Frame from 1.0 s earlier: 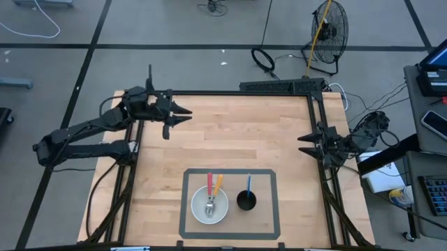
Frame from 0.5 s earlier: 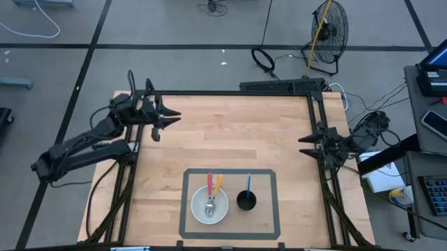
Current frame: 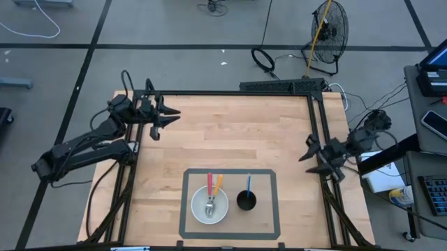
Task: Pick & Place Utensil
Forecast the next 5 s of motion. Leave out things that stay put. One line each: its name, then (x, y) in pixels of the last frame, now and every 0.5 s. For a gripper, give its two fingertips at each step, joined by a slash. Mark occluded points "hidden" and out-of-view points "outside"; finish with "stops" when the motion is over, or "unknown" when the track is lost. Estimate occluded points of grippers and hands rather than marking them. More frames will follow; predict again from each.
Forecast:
robot's left gripper: (180, 112)/(180, 116) (181, 115)/(180, 119) (181, 117)/(180, 122) (181, 118)/(180, 123) (181, 121)/(180, 126) (180, 119)/(180, 123) (176, 121)/(176, 125) (177, 133)/(177, 137) (172, 138)/(172, 142) (171, 147)/(170, 151) (174, 151)/(173, 156)
robot's right gripper: (306, 169)/(299, 160) (300, 164)/(295, 155) (296, 157)/(293, 148) (286, 159)/(283, 150) (286, 153)/(283, 144) (282, 150)/(280, 141) stops

